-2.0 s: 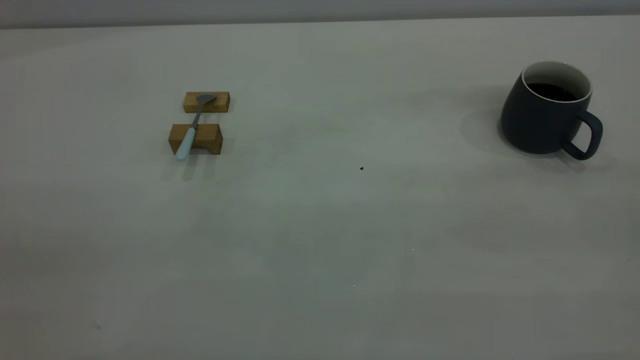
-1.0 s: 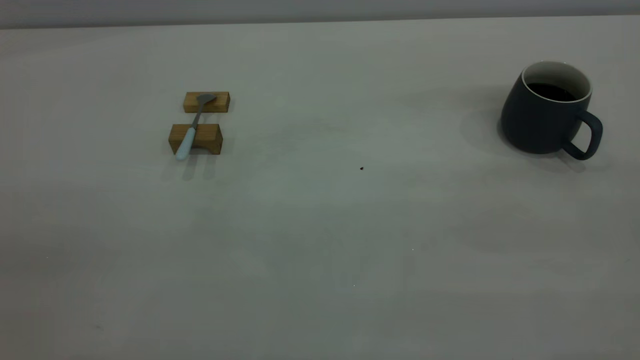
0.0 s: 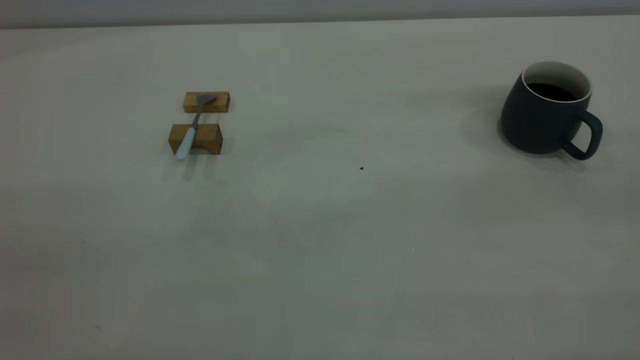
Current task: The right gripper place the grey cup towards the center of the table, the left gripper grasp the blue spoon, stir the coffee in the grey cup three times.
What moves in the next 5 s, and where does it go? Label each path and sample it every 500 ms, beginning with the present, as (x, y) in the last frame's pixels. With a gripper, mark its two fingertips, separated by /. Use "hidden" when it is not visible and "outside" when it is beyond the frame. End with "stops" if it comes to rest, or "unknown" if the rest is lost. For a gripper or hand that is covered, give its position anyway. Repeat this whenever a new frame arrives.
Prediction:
dark grey cup of coffee: (549, 109) (549, 109) (549, 109) (549, 109) (549, 109) (535, 111) (503, 114) (470, 118) (401, 124) (363, 114) (359, 115)
robot's right gripper: outside outside outside (614, 130)/outside (585, 141)/(613, 118) (589, 140)/(616, 116) (589, 135)/(599, 127) (514, 140)/(521, 132) (437, 147)/(444, 139) (398, 131)/(405, 122) (389, 146)/(410, 120)

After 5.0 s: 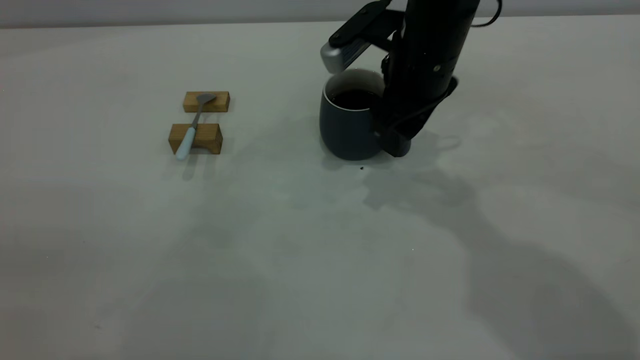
robot's right gripper: (390, 148)/(413, 119) (478, 31)/outside outside outside outside outside outside outside outside stops

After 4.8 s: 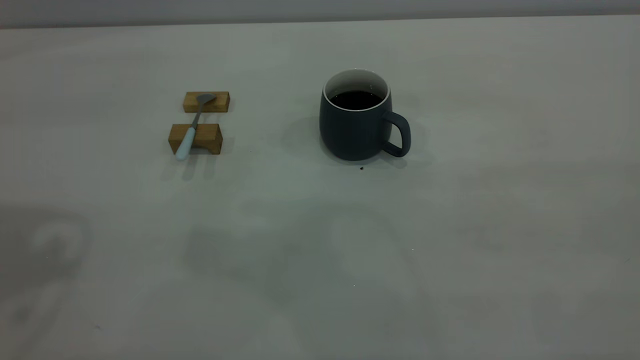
spoon with light blue handle: (195, 126) (195, 126) (195, 126) (196, 121) (198, 103) (199, 85) (196, 27) (302, 17) (358, 37) (363, 58) (379, 59)
robot's left gripper: outside (21, 52)/(81, 52) (122, 138)/(171, 138) (161, 154)/(203, 153) (180, 153)/(205, 152) (191, 134)/(203, 132) (184, 52)/(198, 46) outside outside (383, 40)/(382, 32) (397, 38)/(395, 30)

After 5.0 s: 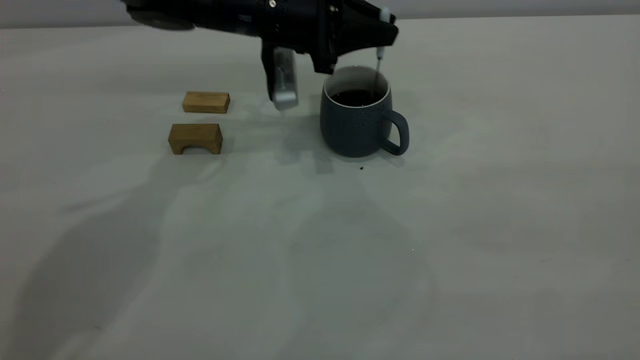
spoon with light blue handle: (379, 59) (371, 87) (363, 70) (367, 63) (370, 56) (372, 53) (367, 63) (365, 73) (371, 80) (378, 82) (379, 82)
robot's left gripper: (397, 38)/(395, 30) (389, 73)/(388, 65) (386, 47)/(384, 38) (397, 45)/(396, 37) (381, 55)/(380, 45) (395, 29)/(394, 19) (391, 47)/(391, 39) (373, 50)/(371, 43) (377, 60)/(374, 40) (367, 64)/(377, 38) (259, 22)/outside

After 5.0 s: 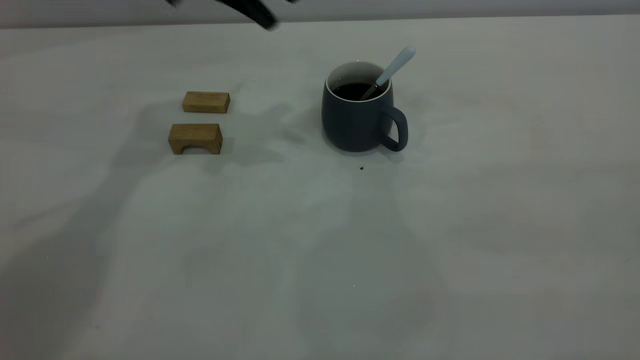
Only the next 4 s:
robot's left gripper: (272, 27)/outside outside outside outside outside outside outside outside outside

